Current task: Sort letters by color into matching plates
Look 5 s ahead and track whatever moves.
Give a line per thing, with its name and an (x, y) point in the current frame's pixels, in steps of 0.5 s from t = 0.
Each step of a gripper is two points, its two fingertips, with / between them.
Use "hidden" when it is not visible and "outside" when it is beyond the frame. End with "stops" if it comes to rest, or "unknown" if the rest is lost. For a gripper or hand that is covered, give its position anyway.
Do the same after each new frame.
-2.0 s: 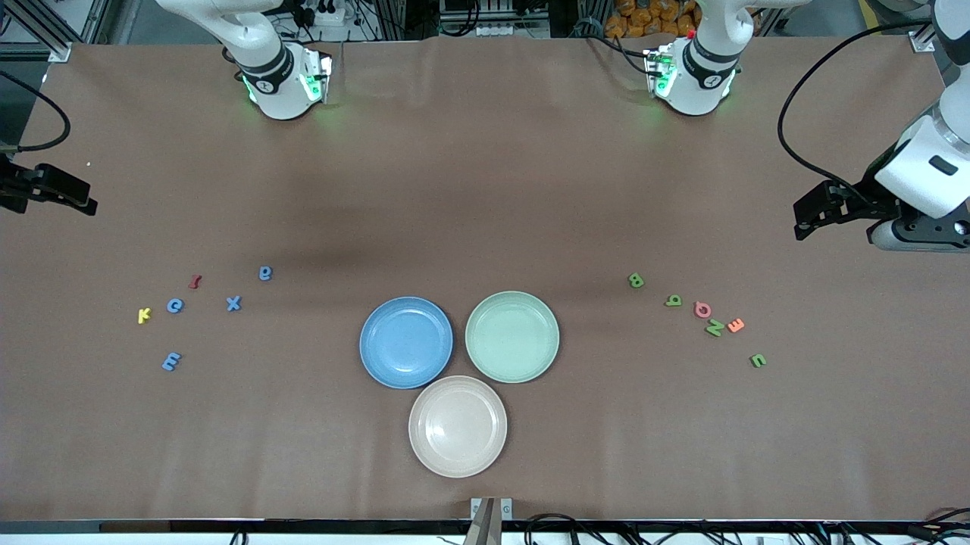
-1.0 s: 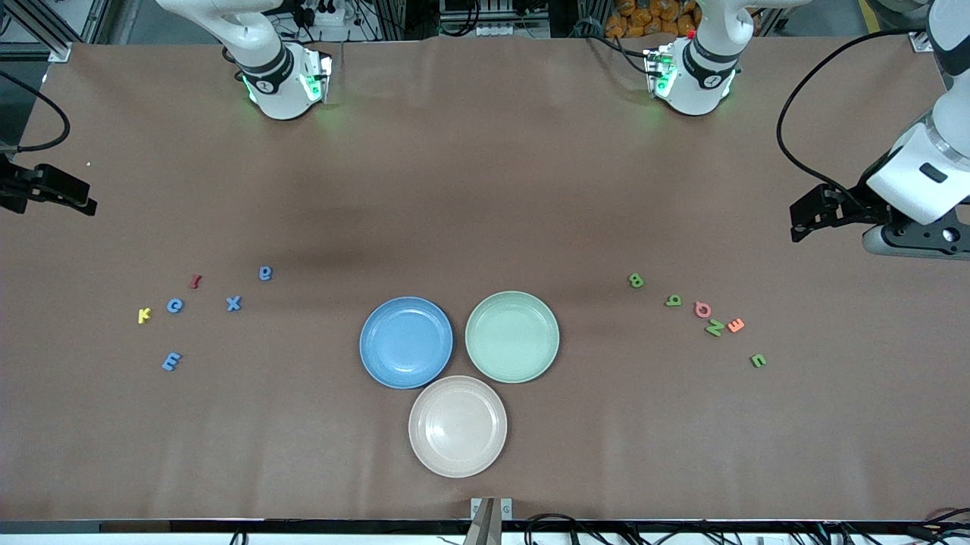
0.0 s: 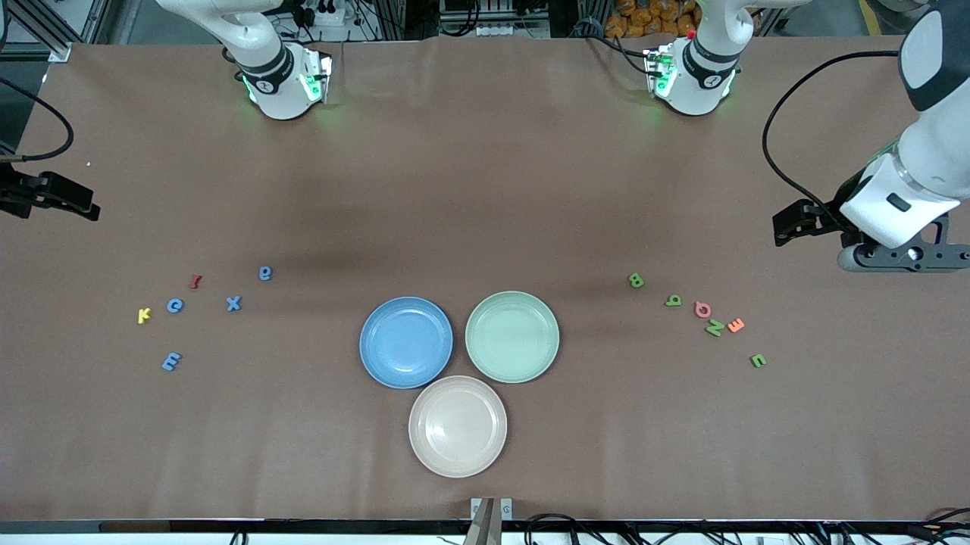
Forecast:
robot's left gripper: (779, 242)/(840, 243) (764, 247)/(820, 246) (760, 257)/(812, 255) (755, 267)/(801, 257) (746, 276)/(787, 261) (742, 291)/(780, 275) (715, 310)/(748, 287) (681, 322)/(704, 292) (680, 331)/(687, 293) stops
robot's right gripper: (33, 212)/(95, 214) (23, 213)/(86, 216) (46, 224)/(104, 226) (83, 253)/(134, 255) (140, 272)/(187, 274) (178, 272)/(221, 273) (200, 271)/(241, 271) (220, 278)/(259, 278) (234, 277)/(271, 277) (239, 272)/(275, 273) (247, 273)/(277, 274)

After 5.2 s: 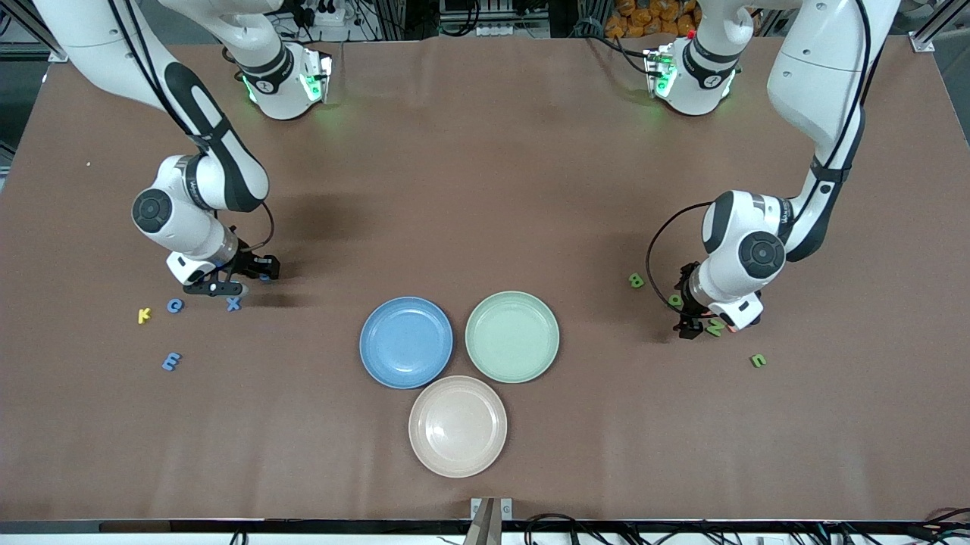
green letter P: (673, 301) (672, 304) (672, 307) (672, 310) (673, 321) (668, 339) (632, 341) hidden hidden hidden (517, 344)
robot's left gripper: (678, 328)/(678, 291) (673, 323)/(673, 285) (673, 323)/(673, 288) (673, 315)/(673, 302) (679, 332)/(678, 321) (672, 346)/(671, 334) (618, 351)/(621, 340) (566, 363)/(570, 353) (524, 345)/(529, 336) (533, 348)/(547, 320) (583, 344)/(600, 309)
robot's right gripper: (252, 274)/(276, 274) (258, 275)/(273, 275) (260, 275)/(270, 275) (258, 275)/(268, 275) (246, 283)/(257, 283) (257, 298)/(268, 300) (283, 307)/(293, 310) (337, 325)/(347, 330) (376, 335)/(385, 340) (374, 336)/(400, 348) (349, 336)/(385, 349)

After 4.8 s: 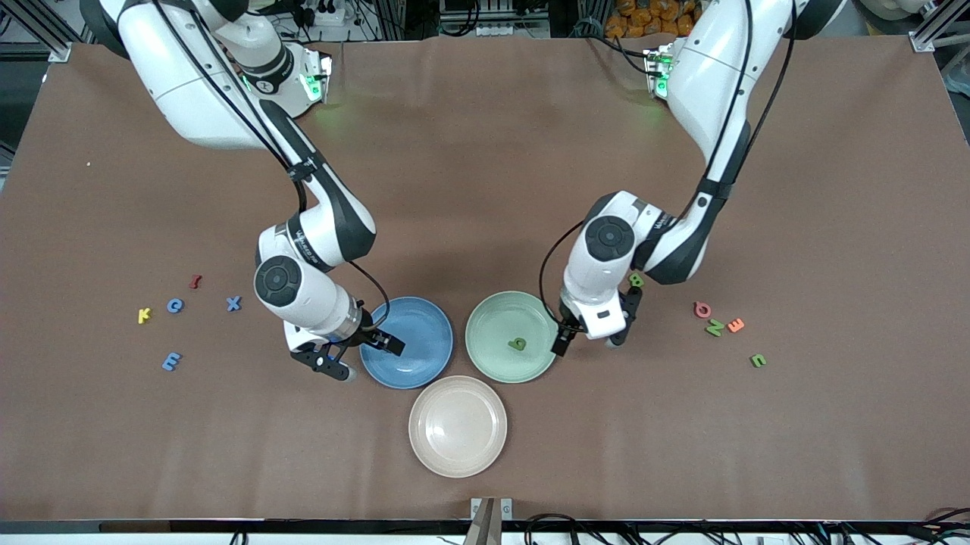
robot's left gripper: (561, 348)/(576, 313) (601, 332)/(624, 299) (615, 301)/(644, 273) (618, 287)/(647, 262) (622, 285)/(650, 261) (621, 285)/(648, 261) (624, 288)/(651, 266) (627, 285)/(640, 274) (629, 297)/(637, 290) (616, 335)/(622, 327) (564, 340)/(569, 331)
robot's right gripper: (361, 335)/(396, 350) (318, 339)/(356, 348) (258, 326)/(298, 329) (217, 316)/(256, 316) (209, 311)/(246, 308) (207, 305)/(244, 301) (214, 302)/(248, 298) (222, 305)/(242, 302) (225, 306)/(237, 304) (228, 311)/(240, 311) (257, 323)/(268, 325)

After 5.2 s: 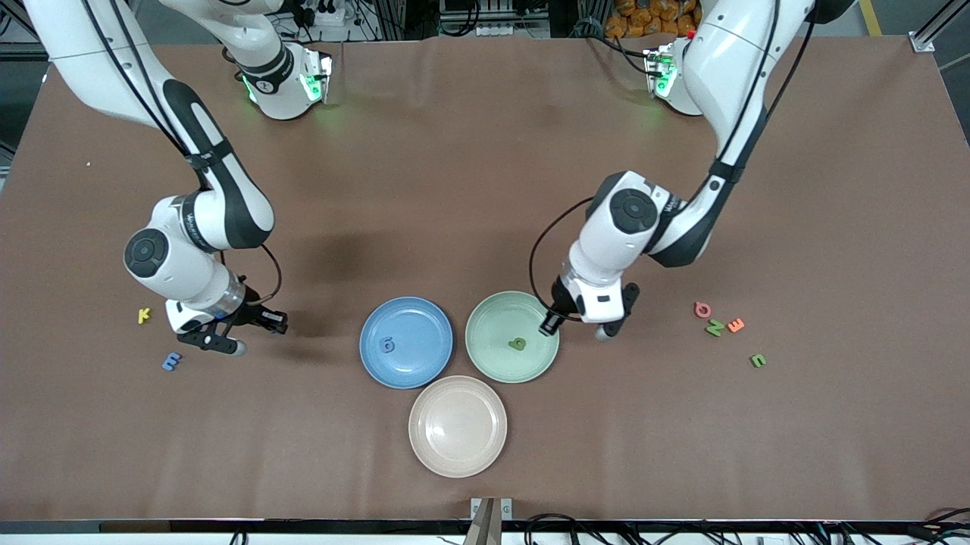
robot's left gripper: (542, 331)/(548, 322) (530, 335)/(544, 312) (588, 351)/(603, 315) (628, 354)/(640, 315) (650, 343)/(667, 307) (649, 326)/(668, 291) (685, 330)/(703, 295) (706, 330)/(723, 296) (704, 334)/(720, 300) (705, 338)/(720, 304) (705, 340)/(717, 313)
robot's right gripper: (274, 327)/(285, 329) (324, 333)/(333, 337) (373, 343)/(382, 349) (386, 338)/(405, 352) (356, 331)/(390, 347) (294, 341)/(329, 356) (230, 348)/(262, 365) (173, 342)/(203, 364) (153, 336)/(182, 357) (153, 342)/(183, 360) (157, 345)/(186, 362)

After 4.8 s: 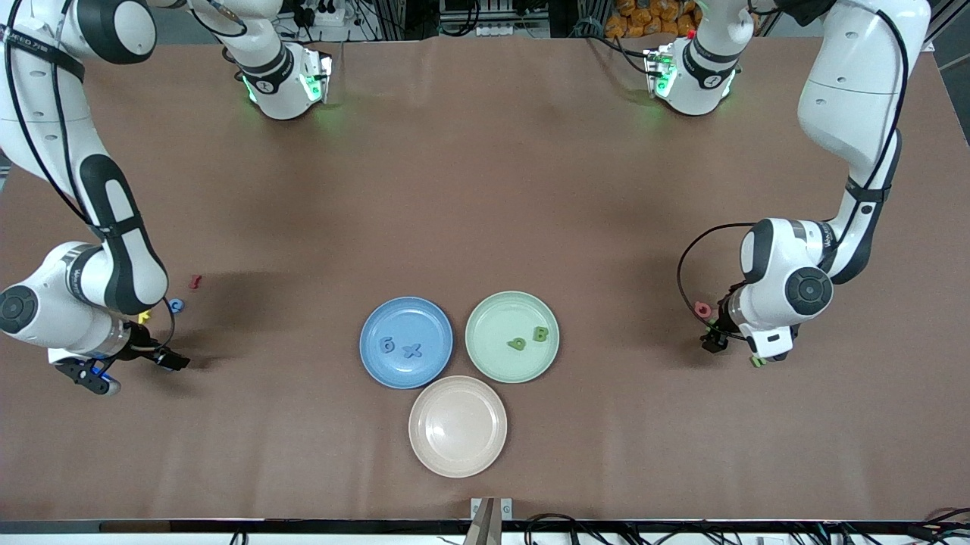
blue letter E: hidden hidden hidden (194, 372) hidden hidden hidden hidden (411, 333) stops
green letter N: hidden (714, 327) hidden hidden hidden hidden hidden (514, 313) stops
robot's left gripper: (705, 339)/(720, 306) (706, 340)/(711, 325) (707, 346)/(712, 331) (688, 350)/(691, 338) (624, 346)/(629, 334) (552, 330)/(559, 319) (520, 318)/(532, 305) (537, 323)/(563, 292) (651, 364)/(672, 330) (704, 358)/(733, 332) (722, 354)/(757, 334)
robot's right gripper: (155, 345)/(185, 362) (163, 350)/(184, 363) (169, 356)/(177, 362) (179, 360)/(188, 365) (210, 373)/(219, 378) (275, 376)/(283, 383) (350, 352)/(358, 359) (398, 327)/(408, 334) (381, 318)/(412, 339) (329, 328)/(365, 345) (267, 338)/(305, 349)

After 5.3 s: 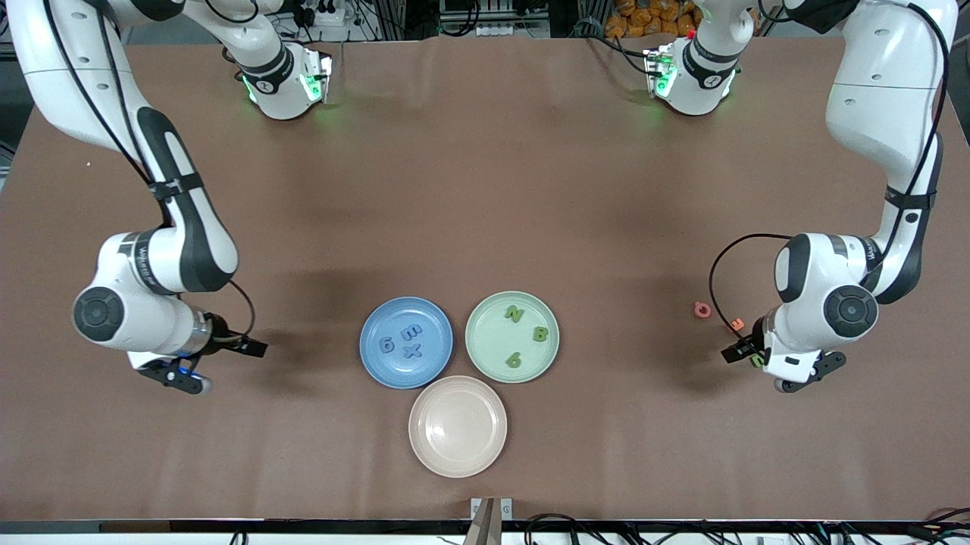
robot's left gripper: (729, 353)/(764, 333) (736, 361)/(771, 342) (756, 359)/(793, 344) (748, 358)/(784, 344) (746, 361)/(777, 349) (757, 362)/(767, 358) (740, 382)/(749, 376) (662, 380)/(669, 371) (578, 351)/(585, 342) (555, 341)/(561, 331) (528, 325)/(534, 315)
robot's right gripper: (225, 334)/(263, 348) (175, 326)/(209, 346) (151, 308)/(181, 330) (144, 299)/(172, 320) (154, 296)/(179, 317) (162, 296)/(186, 314) (164, 299)/(181, 310) (166, 302)/(178, 309) (167, 304)/(178, 310) (171, 314)/(182, 319) (189, 324)/(201, 329)

